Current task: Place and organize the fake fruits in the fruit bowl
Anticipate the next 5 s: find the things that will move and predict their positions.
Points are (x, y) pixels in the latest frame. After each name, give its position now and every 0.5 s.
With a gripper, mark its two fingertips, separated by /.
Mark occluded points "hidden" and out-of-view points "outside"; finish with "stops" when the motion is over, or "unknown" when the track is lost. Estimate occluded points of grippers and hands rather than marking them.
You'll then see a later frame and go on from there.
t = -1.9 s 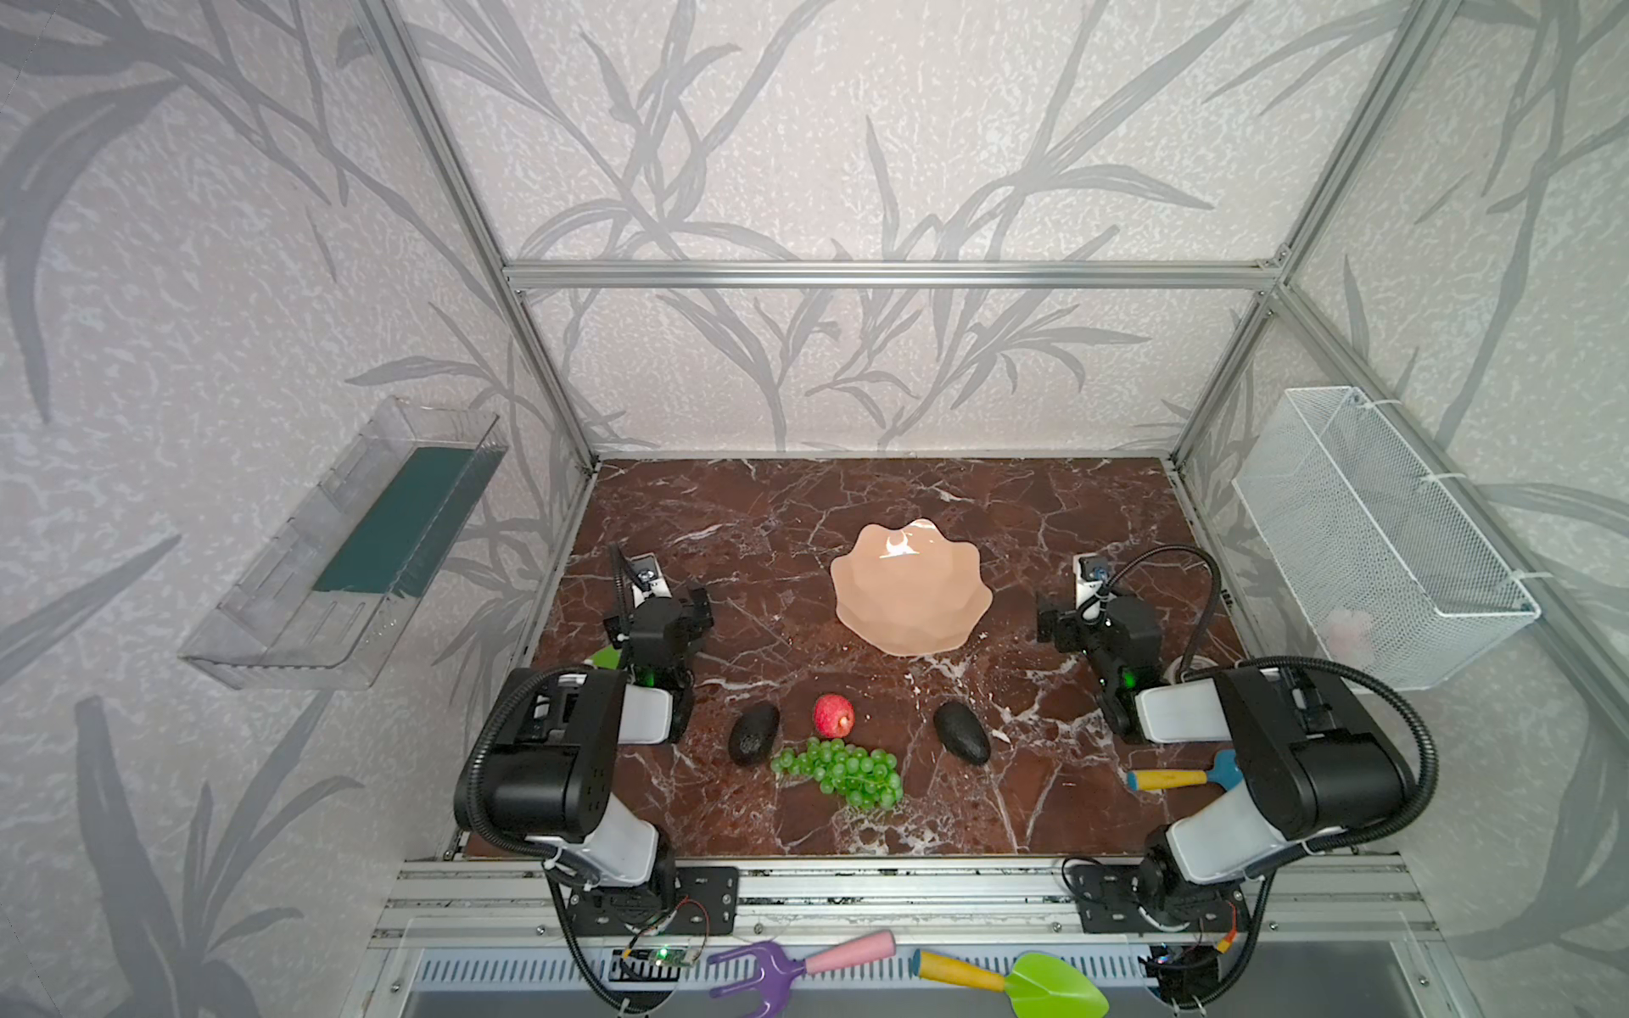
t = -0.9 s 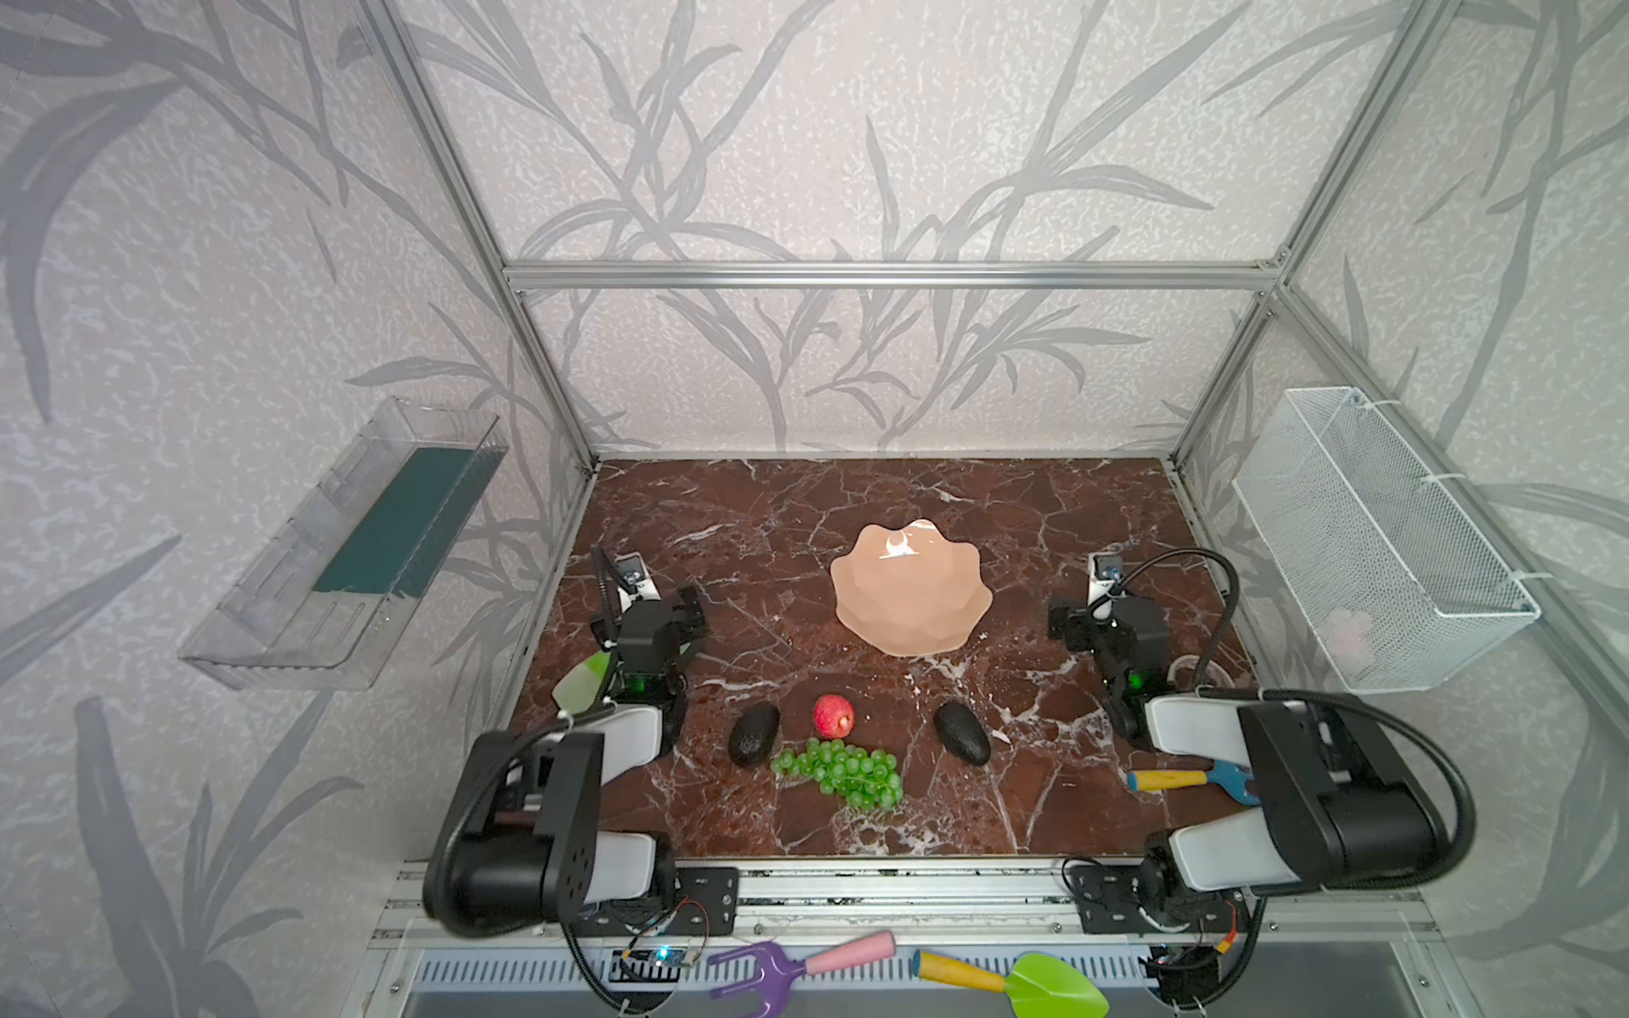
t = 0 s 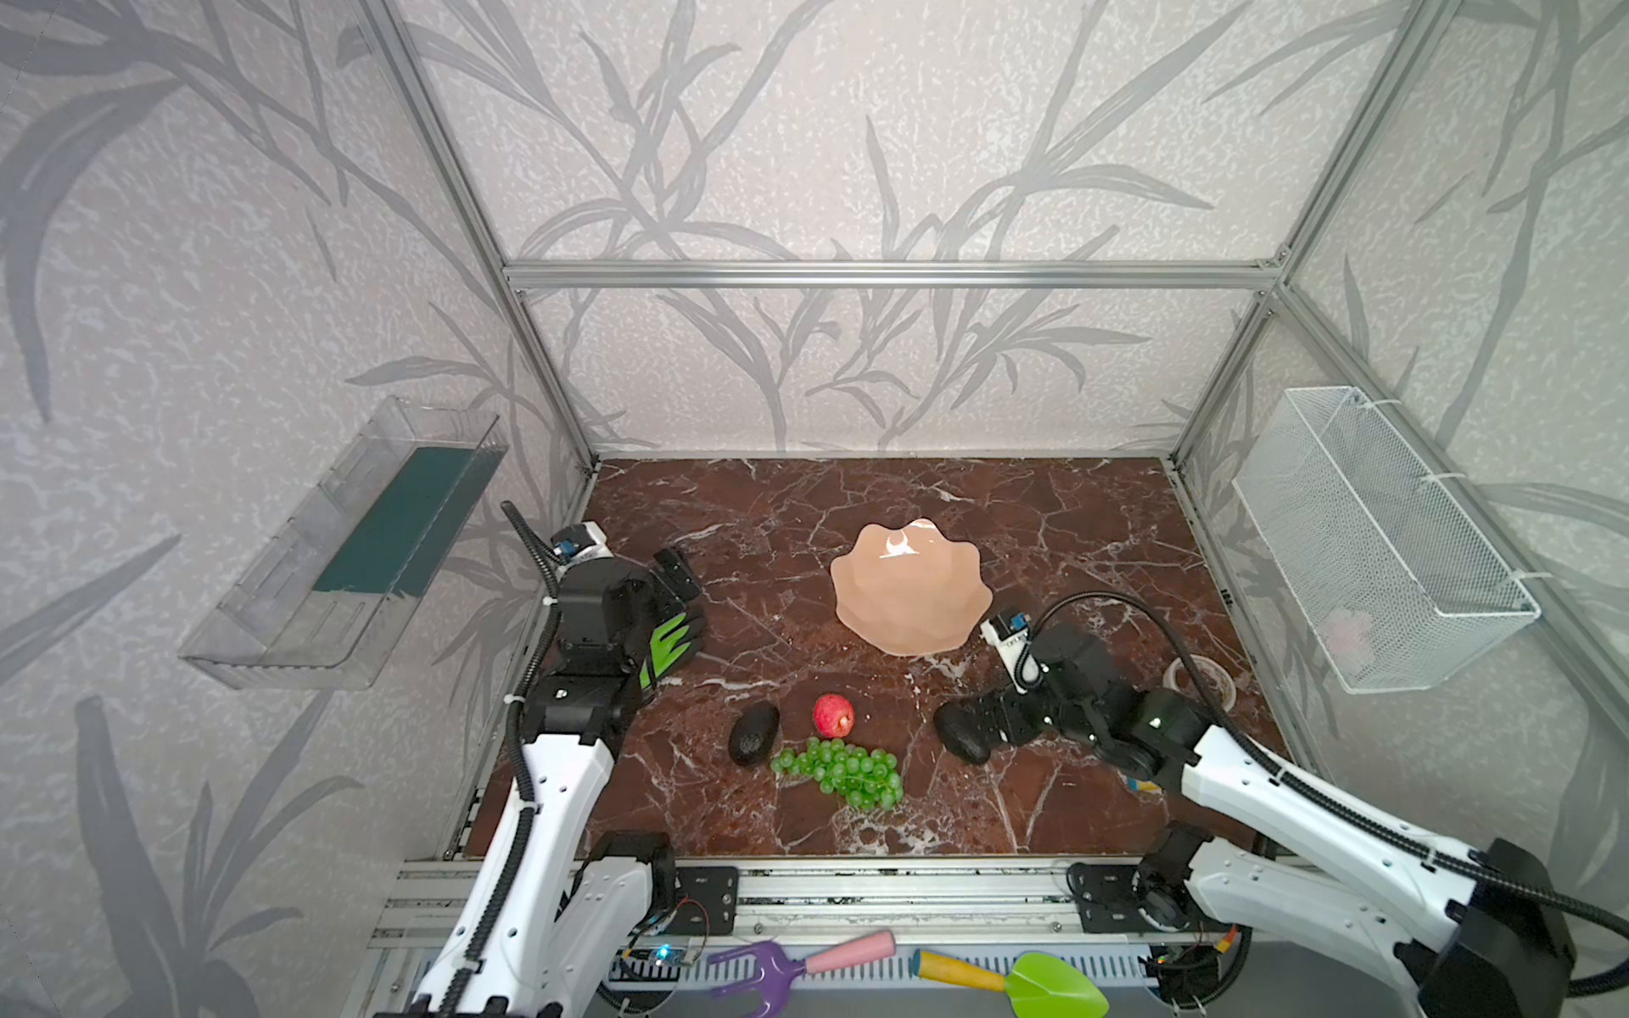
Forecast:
dark avocado: (962, 730) (962, 732) (967, 692) (935, 621) (902, 599) stops
robot's left gripper: (621, 585)/(678, 549) (620, 596)/(677, 559) (618, 604)/(674, 565) (616, 604)/(672, 565) (635, 635)/(690, 598) (646, 648)/(700, 612) (672, 668)/(724, 637) (720, 714)/(777, 697) (717, 729)/(778, 718) (725, 738)/(777, 730) (734, 734)/(771, 729)
robot's right gripper: (959, 705)/(1007, 678) (937, 749)/(979, 723) (961, 715)/(993, 699) (919, 606)/(951, 593) (886, 606)/(914, 593) (881, 604)/(909, 591) (874, 595)/(920, 577) (907, 588)/(962, 572) (918, 608)/(972, 594) stops

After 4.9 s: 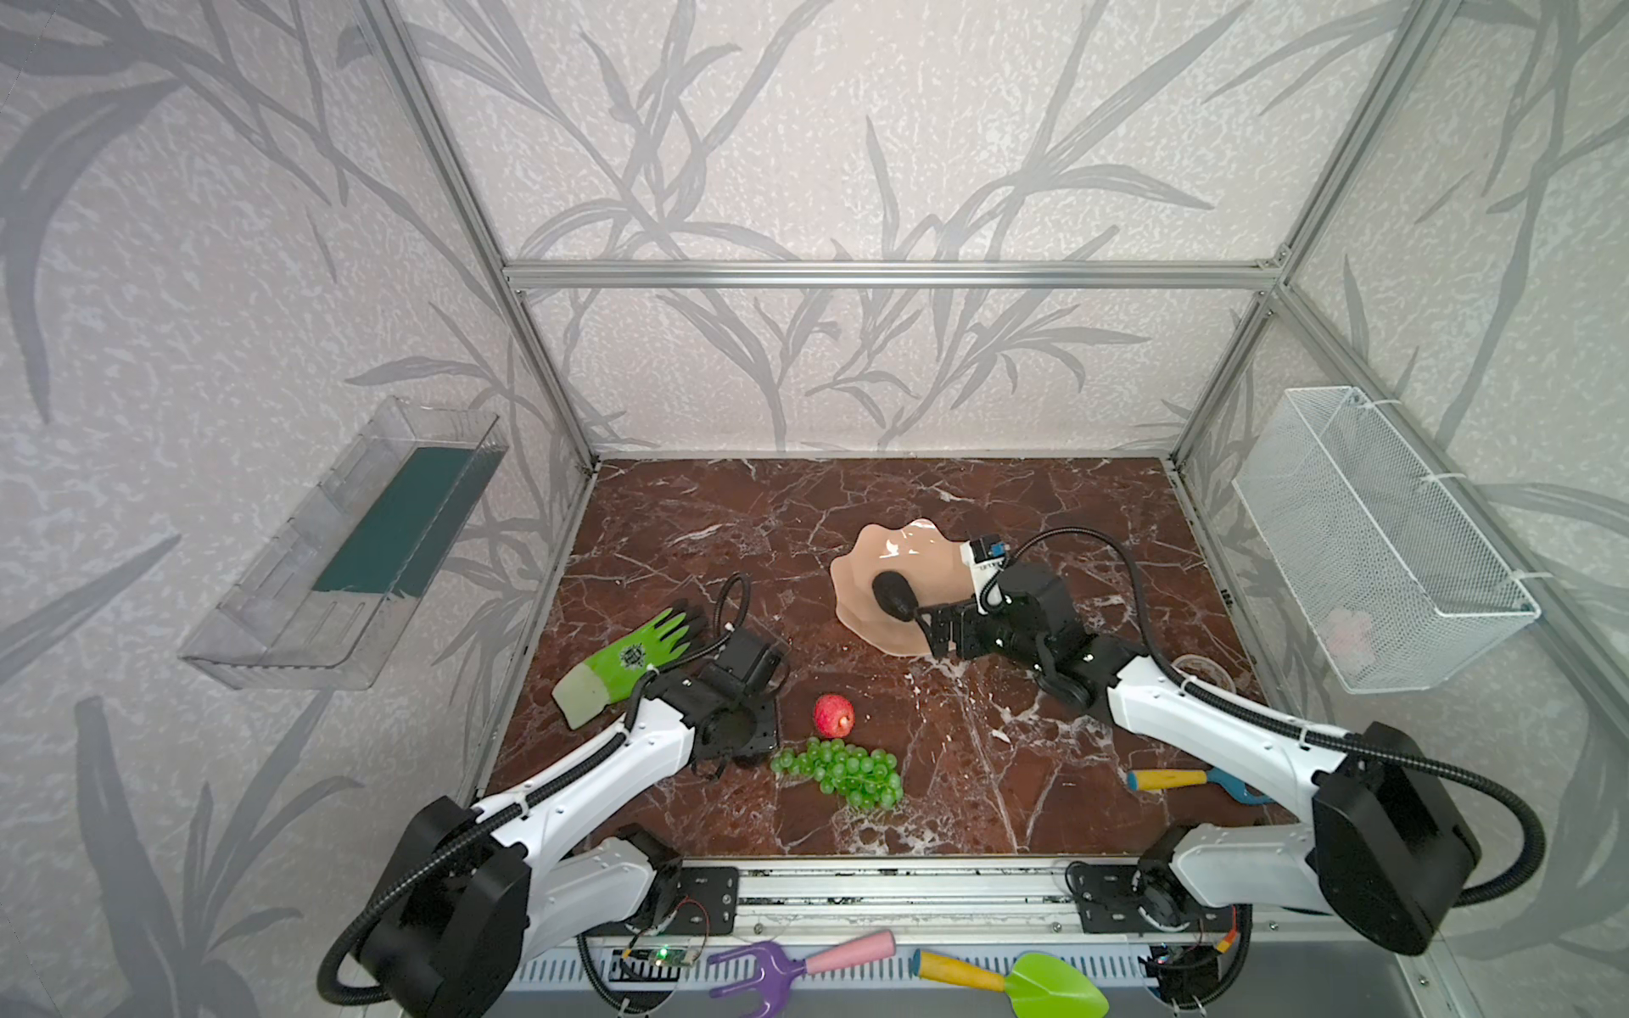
dark avocado: (753, 733) (782, 666) (866, 587) (925, 574) (935, 585) stops
red apple: (832, 715) (832, 715) (832, 715) (832, 715) (832, 715) (832, 715) (832, 715) (832, 715) (832, 715) (832, 715) (841, 680)
robot's left gripper: (734, 735)/(771, 730) (758, 672)/(794, 669) (862, 573)/(896, 577) (927, 562)/(959, 568) (926, 578)/(957, 582) (922, 583)/(962, 587) (880, 537)/(932, 538) (683, 590)/(751, 575) (639, 615)/(714, 598) stops
robot's right gripper: (916, 613)/(970, 599) (929, 610)/(985, 598) (969, 610)/(1026, 605) (992, 644)/(1049, 643) (995, 647)/(1053, 646) (995, 649)/(1053, 647) (969, 641)/(1025, 630) (849, 696)/(897, 663) (813, 725)/(857, 695) (807, 720)/(846, 694) (812, 697)/(841, 679)

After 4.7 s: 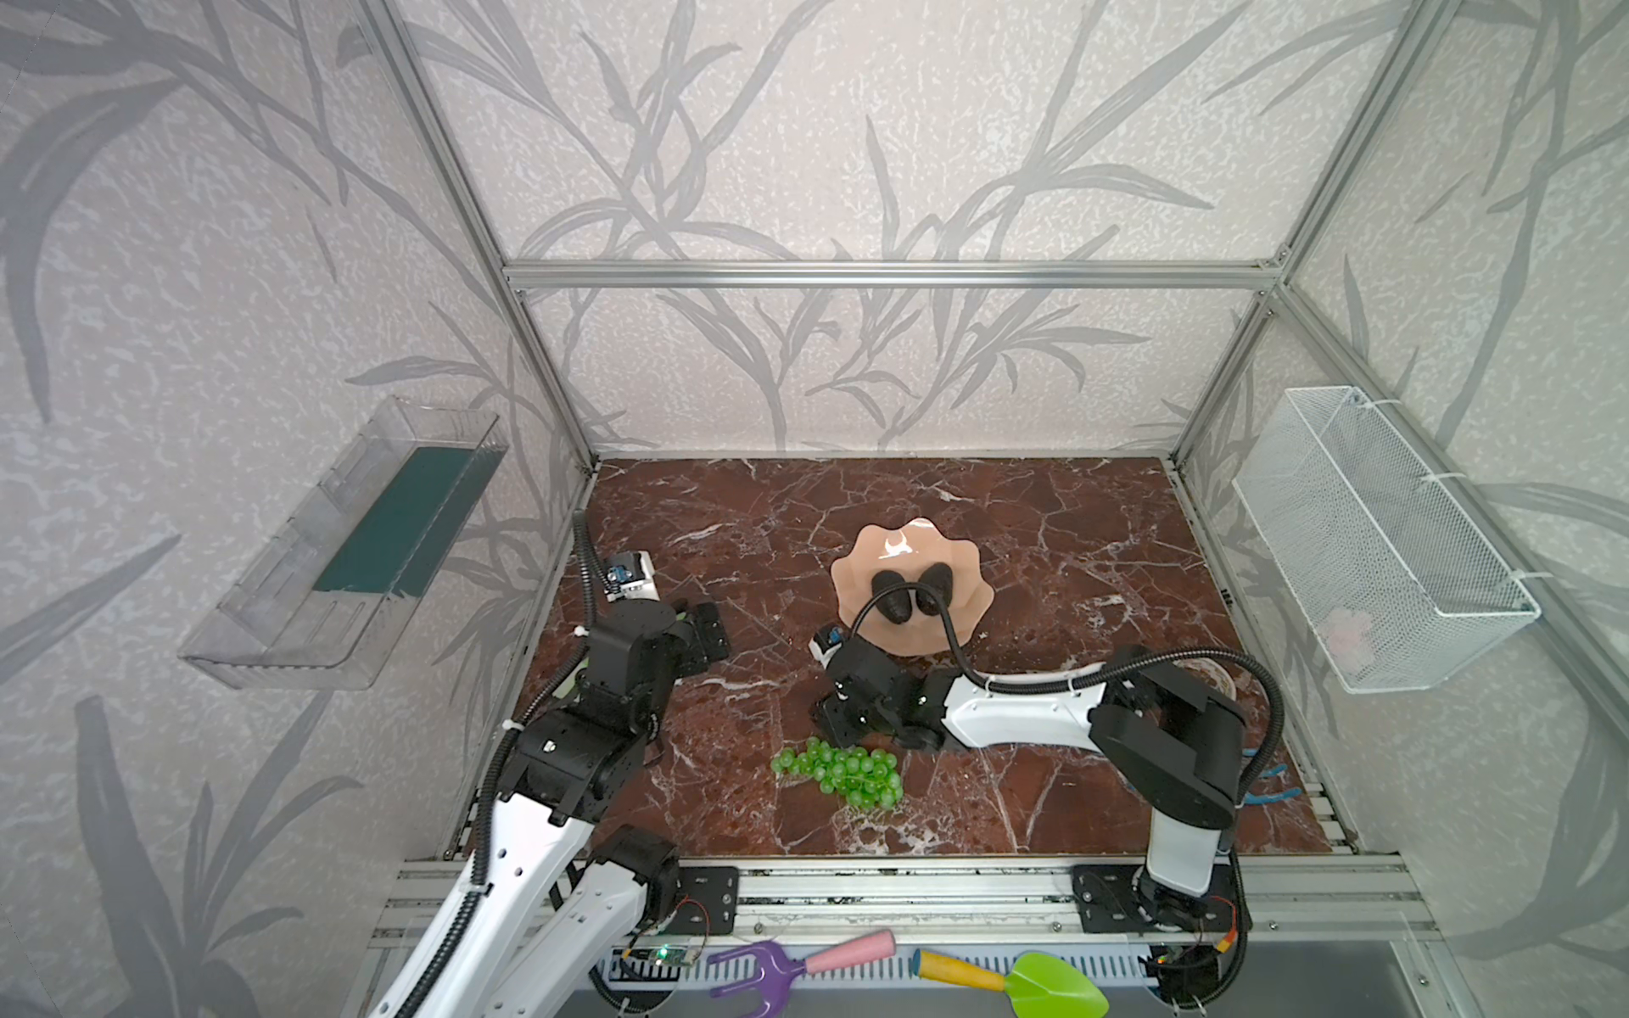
red apple: (832, 715) (848, 657) hidden hidden hidden (921, 621) stops
bunch of green grapes: (845, 771) (845, 771) (845, 771) (845, 771) (845, 771) (845, 771) (845, 771) (843, 771) (839, 769) (843, 745) (857, 682)
robot's right gripper: (810, 716)/(840, 697) (827, 657)/(856, 639) (894, 598)/(924, 588) (897, 615)/(927, 605) (892, 620)/(934, 605) (905, 650)/(946, 626) (857, 784)/(884, 727) (837, 798)/(864, 745) (837, 788)/(854, 755) (845, 776)/(857, 755) (853, 679)/(867, 661)

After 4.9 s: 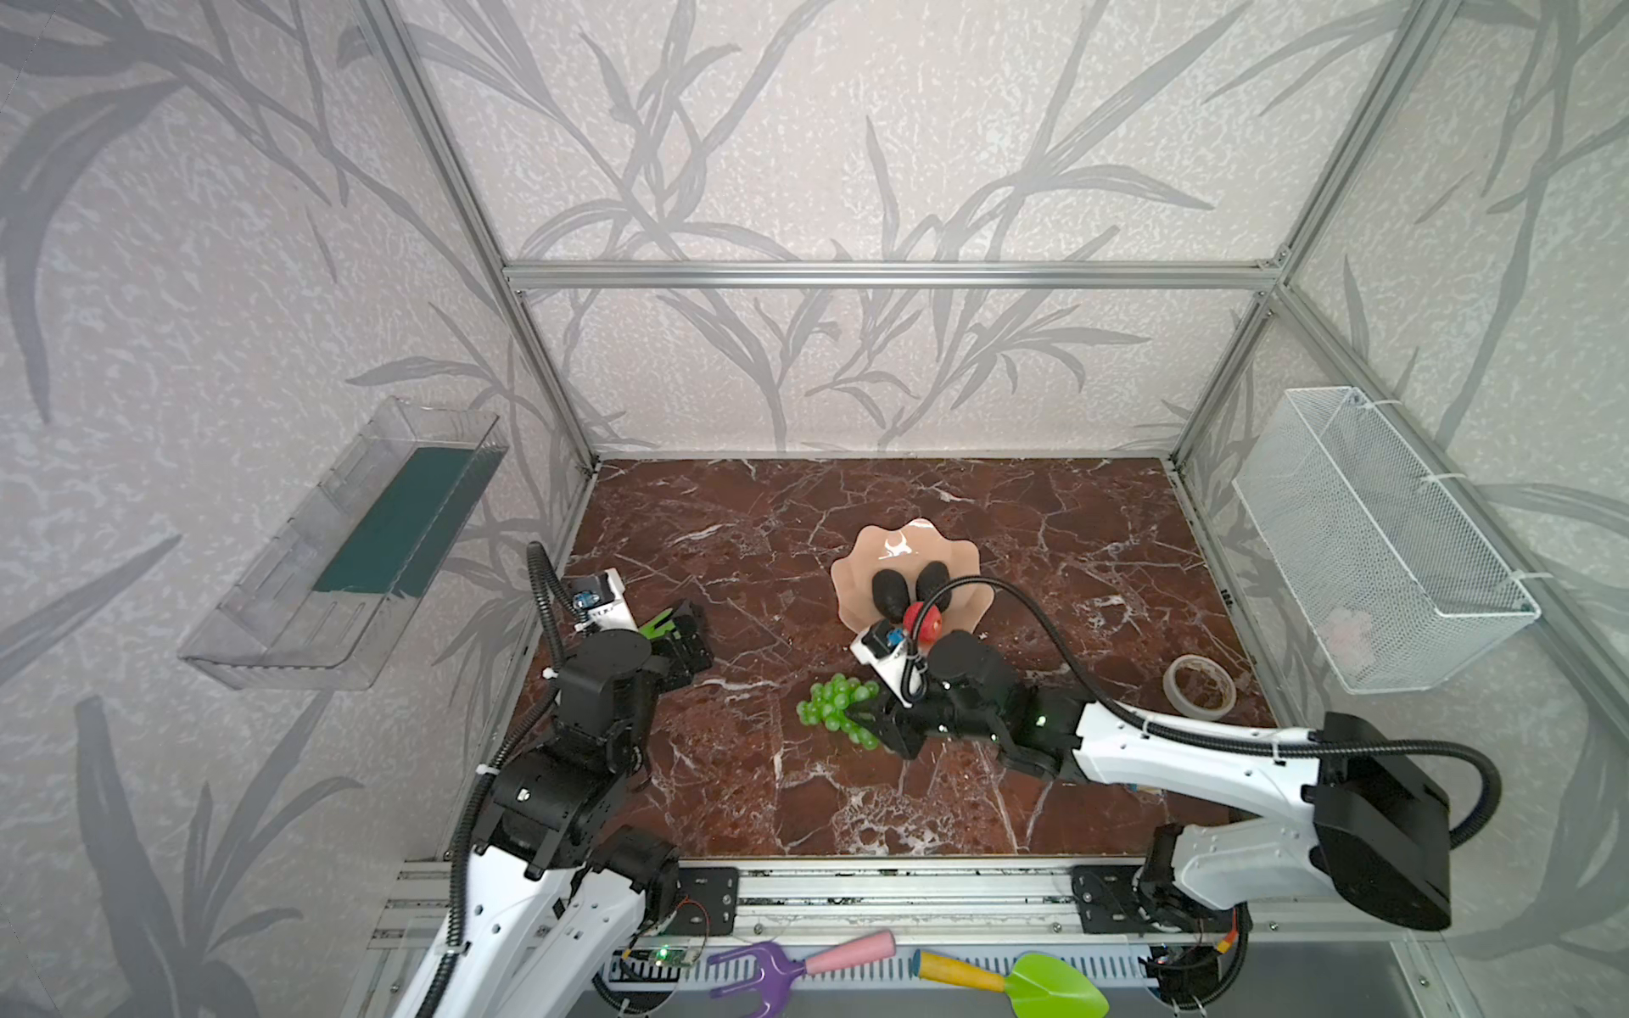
bunch of green grapes: (850, 710) (883, 585) (902, 547) stops
robot's right gripper: (845, 711)/(858, 692) (887, 576)/(903, 564) (901, 537)/(914, 529) (895, 540)/(907, 531) (900, 547)/(919, 534) (914, 550)/(953, 525) (1013, 593)/(1076, 578) (1043, 605)/(1106, 598) stops

